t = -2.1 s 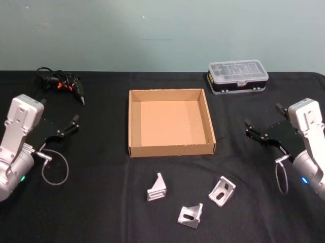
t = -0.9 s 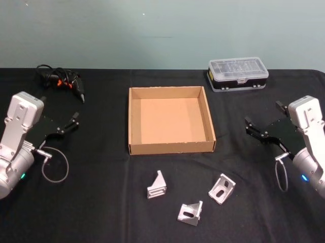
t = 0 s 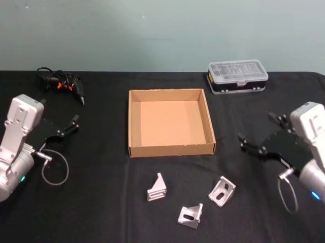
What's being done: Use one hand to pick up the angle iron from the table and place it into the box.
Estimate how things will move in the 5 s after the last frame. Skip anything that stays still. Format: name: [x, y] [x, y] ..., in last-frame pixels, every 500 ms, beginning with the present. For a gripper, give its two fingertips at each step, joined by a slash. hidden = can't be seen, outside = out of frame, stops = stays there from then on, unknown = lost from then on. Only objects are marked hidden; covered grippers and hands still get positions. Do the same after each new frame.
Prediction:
silver angle bracket: [222, 190] [222, 190] [222, 190] [222, 190] [222, 190] [222, 190] [222, 190] [220, 186] [214, 170] [198, 134] [183, 111]
robot's right gripper: [242, 136]/[270, 117] [229, 190]/[253, 164] [217, 196]/[239, 171] [218, 191]/[242, 169] [216, 192]/[240, 171] [217, 191]/[238, 172] [222, 186]/[232, 177] [227, 183]/[230, 181] [224, 165]/[226, 163] [200, 116]/[203, 114] [189, 102]/[191, 100]

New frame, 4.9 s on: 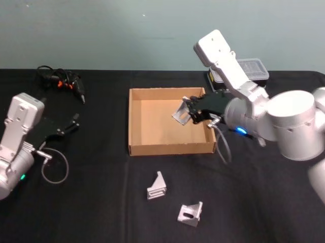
silver angle bracket: [183, 111] [182, 107] [182, 109] [187, 113] [193, 113] stops
robot's right gripper: [190, 103]/[192, 101] [188, 101]/[190, 99] [188, 102]/[190, 101] [183, 104]/[192, 98] [177, 108]/[198, 95] [176, 113]/[199, 96] [194, 138]/[216, 114] [213, 199]/[223, 164] [204, 233]/[211, 195] [194, 230]/[206, 197] [189, 230]/[200, 197]

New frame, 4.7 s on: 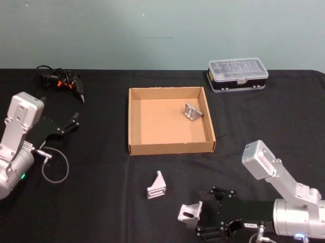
silver angle bracket: [190, 215] [190, 215] [190, 215] [190, 214] [187, 205] [180, 156] [171, 126] [167, 117] [166, 120] [166, 123] [166, 123]
robot's right gripper: [190, 229]/[201, 197] [188, 231]/[200, 198] [188, 229]/[199, 199] [191, 221]/[197, 205] [189, 215]/[195, 200] [180, 159]/[188, 146] [168, 124]/[178, 115] [164, 116]/[174, 109] [158, 114]/[168, 106] [155, 116]/[172, 104] [153, 118]/[175, 103]

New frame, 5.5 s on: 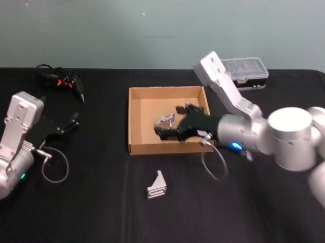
silver angle bracket: [157, 187] [157, 187] [157, 187] [157, 187] [157, 187] [157, 186] [157, 185] [157, 177] [157, 168] [165, 134] [176, 116]
robot's right gripper: [159, 133]/[179, 113] [161, 189]/[180, 162] [149, 199]/[169, 172] [140, 195]/[160, 168] [142, 192]/[162, 166] [143, 196]/[163, 170] [144, 194]/[161, 171] [145, 192]/[160, 173] [143, 175]/[159, 156] [152, 129]/[169, 112] [165, 119]/[182, 105]

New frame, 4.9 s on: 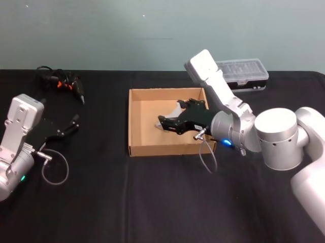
silver angle bracket: [174, 115] [183, 118] [185, 120] [176, 126] stops
robot's right gripper: [163, 118]/[179, 104] [172, 121]/[188, 108] [173, 122]/[190, 109] [171, 125]/[193, 107] [171, 125]/[193, 107] [170, 124]/[193, 106] [187, 108]/[214, 93] [205, 102]/[235, 89] stops

